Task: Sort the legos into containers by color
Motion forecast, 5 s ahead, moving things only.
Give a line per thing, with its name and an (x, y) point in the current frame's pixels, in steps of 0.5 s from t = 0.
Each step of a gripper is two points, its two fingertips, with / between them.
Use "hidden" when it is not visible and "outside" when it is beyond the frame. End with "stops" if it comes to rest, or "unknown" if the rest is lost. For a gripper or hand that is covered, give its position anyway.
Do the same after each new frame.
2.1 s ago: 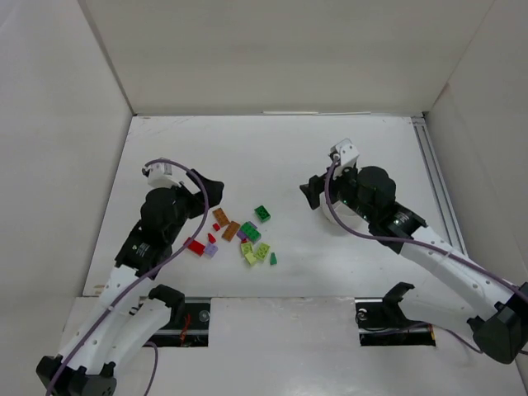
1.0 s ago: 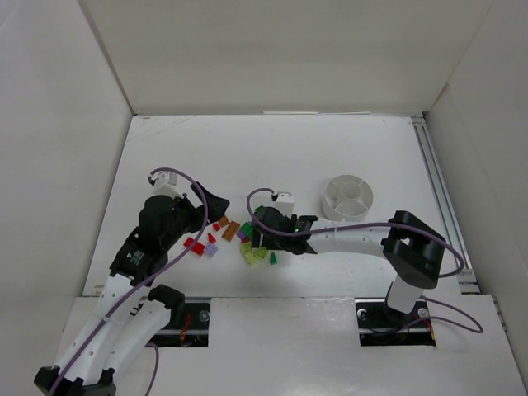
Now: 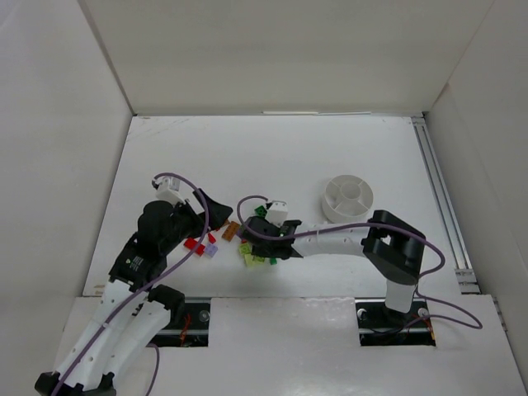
lime square brick: (259, 256) hidden hidden hidden hidden (333, 199) stops
pale lime brick: (249, 260) (249, 260) (249, 260) (249, 260) (249, 260) (249, 260) (250, 262) hidden (332, 198) hidden hidden
robot's left gripper: (207, 217)/(231, 208) (211, 218)/(235, 210) (225, 235)/(250, 227) (225, 242)/(251, 233) (227, 252)/(254, 244) (230, 263)/(257, 256) (245, 263)/(256, 260) (264, 248)/(270, 246) (324, 189)/(330, 189) (332, 188)/(338, 190) (319, 187)/(343, 193)
robot's right gripper: (257, 247)/(267, 248) (281, 199)/(293, 199) (324, 175)/(335, 172) (329, 173)/(340, 170) (327, 178)/(343, 173) (327, 175)/(349, 170) (330, 184)/(352, 178) (337, 188)/(360, 183) (380, 190)/(411, 198) (386, 190)/(418, 199) (384, 189)/(416, 197)

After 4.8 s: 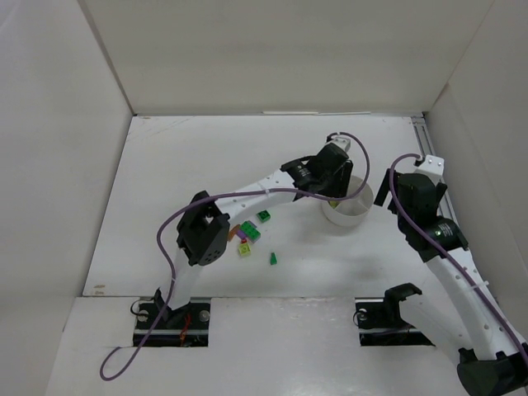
lime square brick: (244, 249) (244, 249) (244, 249) hidden hidden hidden hidden (334, 196) (335, 199) (336, 202) hidden
robot's left gripper: (328, 188)/(344, 192) (258, 198)/(289, 196) (209, 243)/(233, 229) (205, 247)/(230, 232) (202, 248)/(226, 232) (204, 245)/(229, 229) (221, 235)/(249, 225) (226, 227)/(256, 218) (225, 226)/(255, 217) (225, 225)/(255, 216) (221, 231)/(249, 217)
robot's right gripper: (386, 190)/(418, 199) (341, 189)/(371, 183) (255, 257)/(265, 230) (238, 254)/(256, 239) (242, 250)/(253, 244) (251, 235)/(260, 230) (317, 179)/(326, 176) (329, 182)/(338, 178) (330, 186)/(339, 182) (327, 188)/(343, 181) (299, 198)/(322, 180)

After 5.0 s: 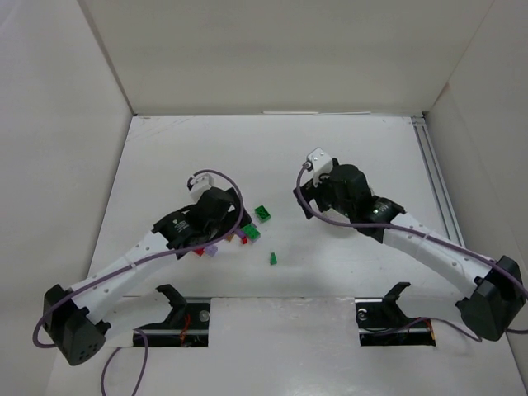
long red brick: (195, 246) (195, 246) (195, 246) (192, 240) (212, 202) hidden hidden hidden hidden hidden (344, 187)
robot's left gripper: (221, 231)/(249, 217) (195, 253)/(214, 230) (186, 261)/(196, 241) (188, 254)/(192, 246) (221, 197)/(227, 191) (318, 179)/(327, 179) (338, 156)/(347, 155) (344, 165)/(352, 165) (338, 178)/(349, 177) (330, 177)/(348, 176) (229, 204)/(256, 188)
robot's right gripper: (299, 199)/(322, 180) (276, 226)/(294, 206) (281, 229)/(300, 210) (284, 226)/(304, 208) (354, 188)/(384, 190) (408, 189)/(440, 203) (402, 191)/(435, 203) (402, 191)/(434, 203) (402, 191)/(434, 203) (398, 189)/(431, 198) (326, 203)/(352, 190)

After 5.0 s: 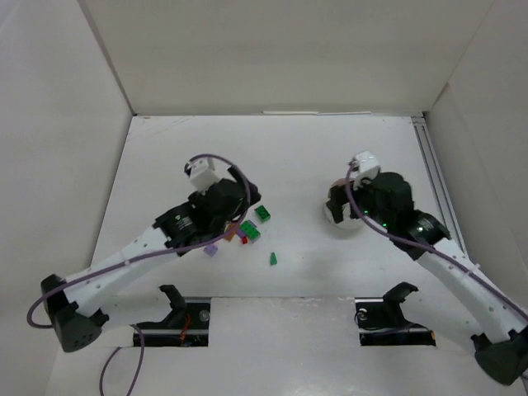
small red brick: (244, 240) (244, 240) hidden hidden hidden hidden hidden hidden hidden hidden (346, 186)
robot's left gripper: (228, 204)/(256, 188) (203, 246)/(228, 227) (193, 251)/(217, 231) (190, 249)/(212, 229) (191, 246)/(213, 225) (194, 243)/(216, 223) (211, 233)/(238, 217) (208, 220)/(234, 206) (209, 224)/(235, 210) (209, 235)/(227, 225) (208, 234)/(221, 226)
robot's right gripper: (325, 203)/(351, 190) (248, 261)/(265, 245) (230, 258)/(245, 248) (235, 255)/(249, 247) (244, 238)/(255, 234) (247, 234)/(251, 232) (318, 176)/(323, 175) (346, 174)/(351, 173) (343, 176)/(352, 175) (348, 176)/(357, 175) (351, 182)/(360, 181)

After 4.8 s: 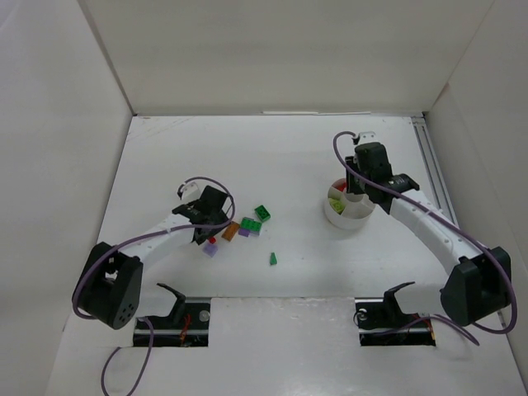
robot's left gripper: (207, 234)/(221, 224) (209, 233)/(219, 226) (211, 229)/(215, 227) (231, 202)/(235, 200) (314, 171)/(318, 172) (350, 177)/(353, 178) (345, 177)/(352, 179) (313, 176)/(342, 182) (206, 221)/(232, 205) (176, 242)/(195, 215) (167, 240)/(186, 214)
robot's right gripper: (350, 182)/(359, 181) (352, 183)/(361, 182) (354, 183)/(363, 182) (370, 180)/(380, 181) (408, 184)/(433, 192) (413, 187)/(440, 197) (412, 187)/(440, 197) (390, 185)/(423, 189) (281, 221)/(300, 203) (216, 231)/(227, 222) (203, 234)/(213, 227)

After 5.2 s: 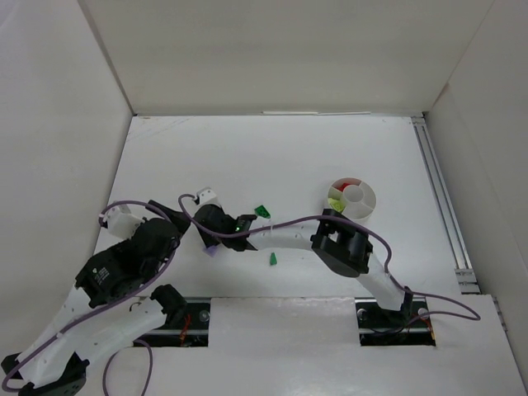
robot's left gripper: (166, 241)/(186, 214) (167, 240)/(188, 214) (169, 238)/(189, 212) (178, 233)/(201, 210) (204, 220)/(231, 202) (219, 213)/(246, 200) (221, 213)/(248, 200) (214, 220)/(240, 206) (201, 231)/(224, 214) (204, 226)/(222, 213) (213, 219)/(220, 213)
robot's right gripper: (205, 234)/(216, 228) (209, 238)/(219, 233) (214, 238)/(217, 236) (231, 210)/(234, 209) (311, 168)/(314, 168) (344, 169)/(347, 169) (341, 174)/(351, 173) (319, 179)/(335, 173) (274, 226)/(284, 209) (281, 215)/(295, 201) (295, 208)/(311, 195)

